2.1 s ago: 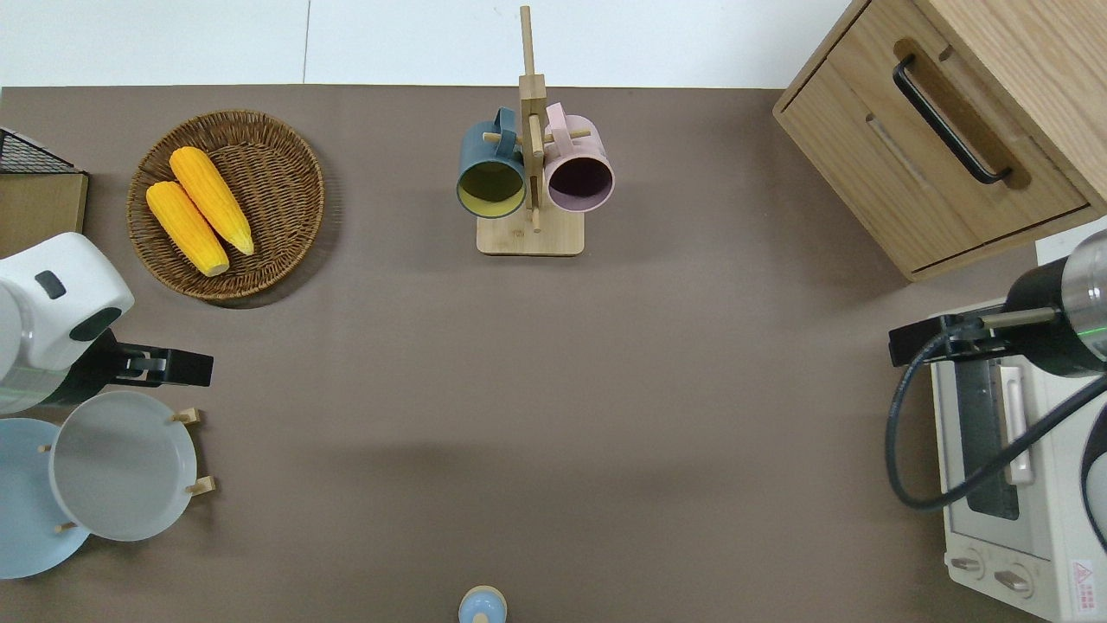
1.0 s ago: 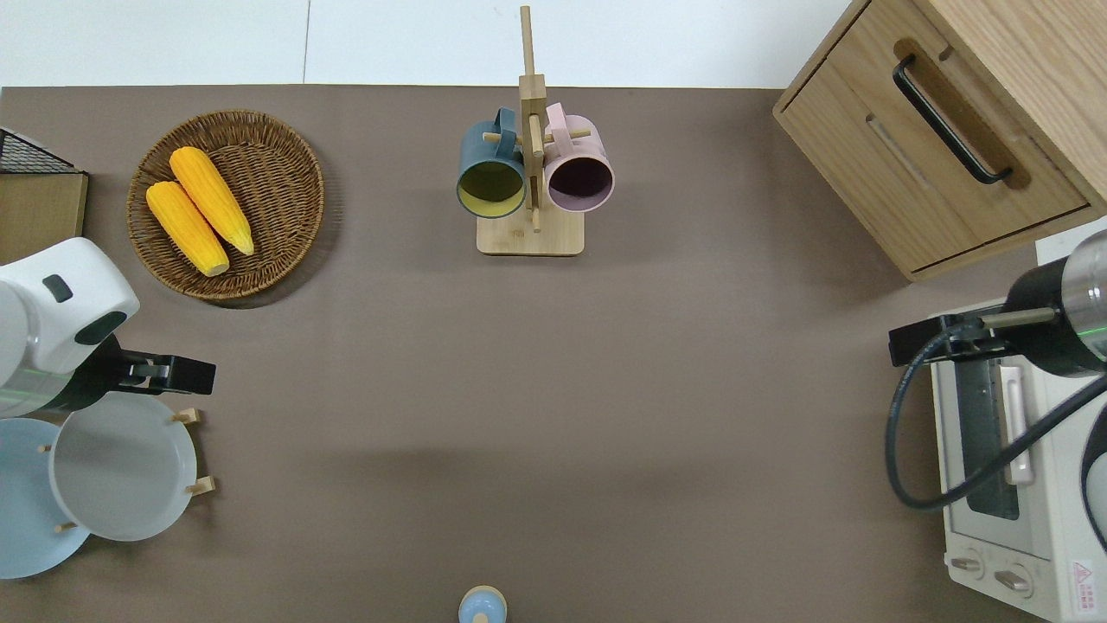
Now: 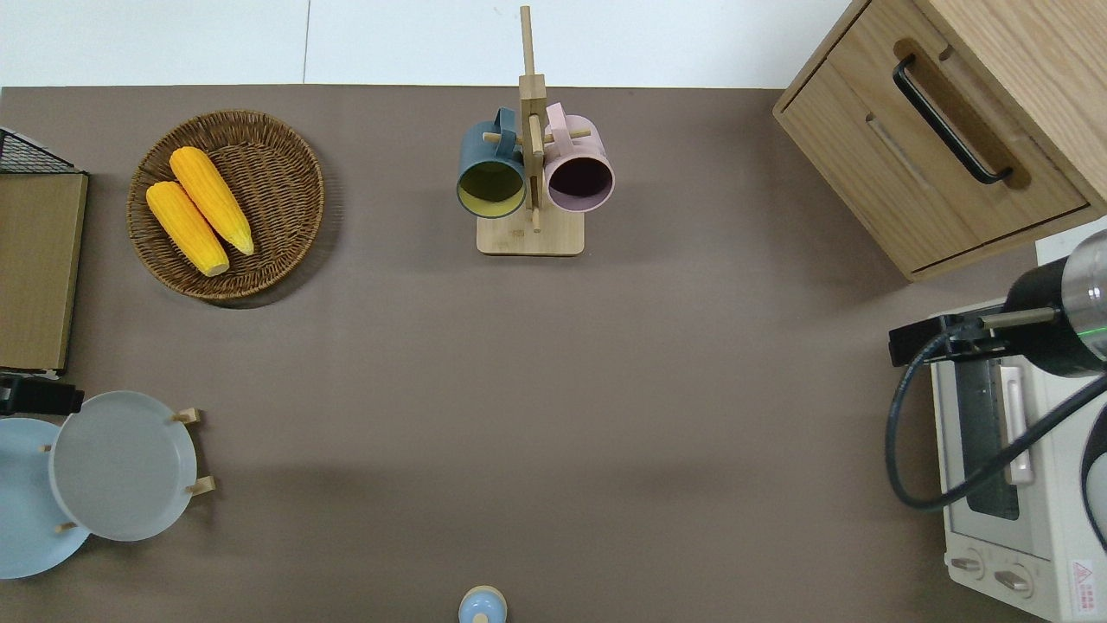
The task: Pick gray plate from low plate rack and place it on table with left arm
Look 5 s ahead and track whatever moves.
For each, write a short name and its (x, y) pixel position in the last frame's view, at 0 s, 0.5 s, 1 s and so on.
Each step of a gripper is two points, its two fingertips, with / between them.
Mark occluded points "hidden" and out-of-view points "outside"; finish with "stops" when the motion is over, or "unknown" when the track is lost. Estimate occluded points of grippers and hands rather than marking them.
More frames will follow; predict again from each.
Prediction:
gray plate: (123, 466) (123, 466) (123, 466) (123, 466) (123, 466) (123, 466) (123, 466) (121, 467) (116, 467) (104, 465) (83, 459)
left gripper: (81, 398)/(78, 403) (56, 417)/(54, 422) (64, 441)/(61, 445) (91, 450)/(86, 453) (115, 458)/(107, 459) (130, 462)/(120, 462) (128, 462)/(121, 462) (107, 460)/(103, 464) (101, 461)/(97, 465) (88, 459)/(85, 462) (64, 450)/(61, 454)

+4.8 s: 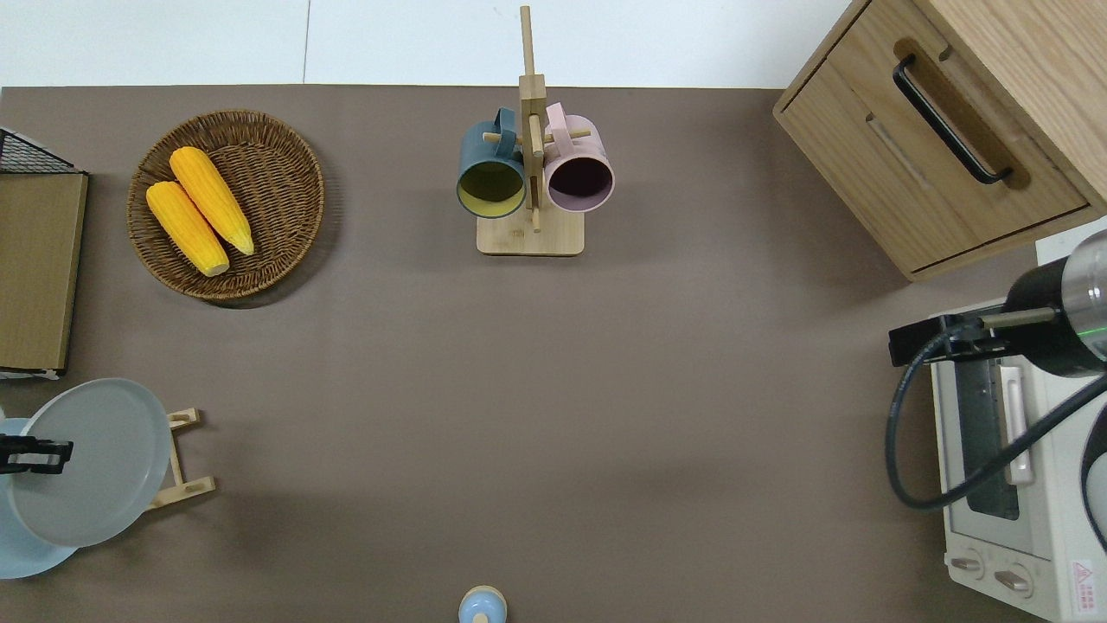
gray plate: (90, 462) (74, 456) (132, 450) (179, 444) (216, 437) (240, 436) (257, 438) (274, 440) (305, 440) (316, 439) (322, 442)
left gripper: (73, 453)/(69, 457) (52, 445)/(48, 449) (108, 441)/(105, 443) (155, 436)/(152, 438) (193, 430)/(189, 432) (218, 429)/(215, 431) (236, 432)/(232, 434) (254, 435)/(250, 437) (284, 437)/(281, 438) (296, 435)/(292, 437) (303, 437)/(299, 439)

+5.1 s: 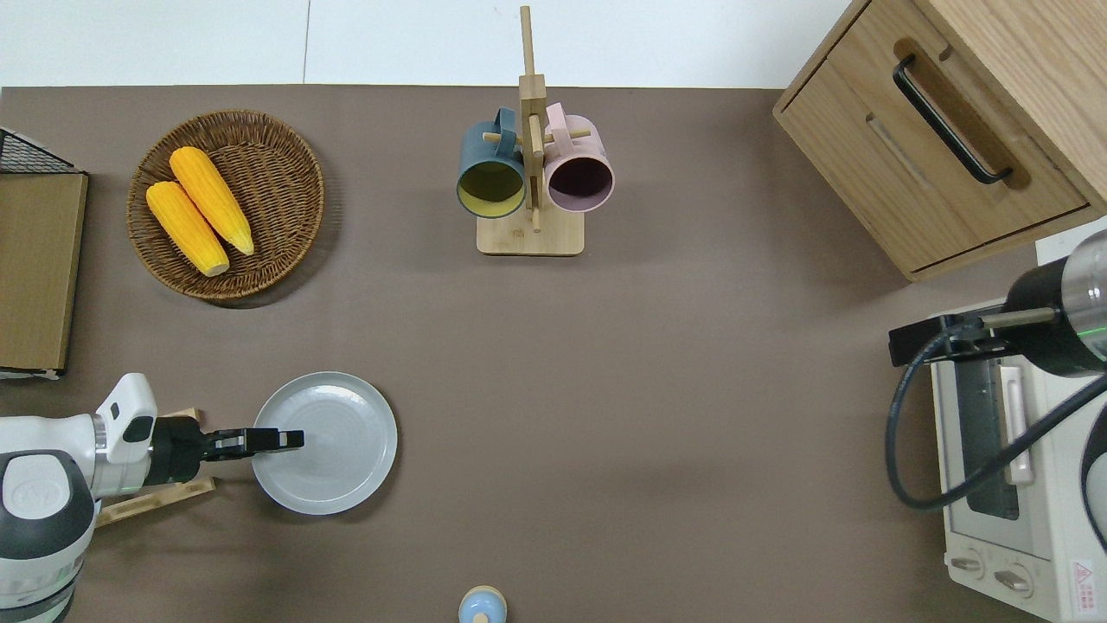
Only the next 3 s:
left gripper: (304, 438)/(301, 440) (303, 436)/(298, 437) (285, 427)/(279, 431) (266, 416)/(260, 420) (246, 405)/(241, 408) (223, 392)/(219, 397) (223, 389)/(220, 395)

